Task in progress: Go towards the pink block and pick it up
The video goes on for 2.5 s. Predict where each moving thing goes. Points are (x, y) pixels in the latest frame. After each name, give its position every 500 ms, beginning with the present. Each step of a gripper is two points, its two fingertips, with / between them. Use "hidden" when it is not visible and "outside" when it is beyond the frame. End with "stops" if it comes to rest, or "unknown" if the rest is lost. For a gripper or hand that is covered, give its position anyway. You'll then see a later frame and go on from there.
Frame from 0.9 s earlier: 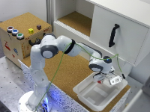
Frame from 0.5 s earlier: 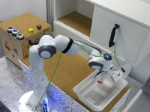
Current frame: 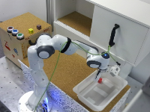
gripper: (101, 74)/(98, 80) (100, 74)/(97, 81) (101, 75)/(97, 81) (103, 76)/(99, 82) (102, 78)/(101, 80) (105, 75)/(103, 77)

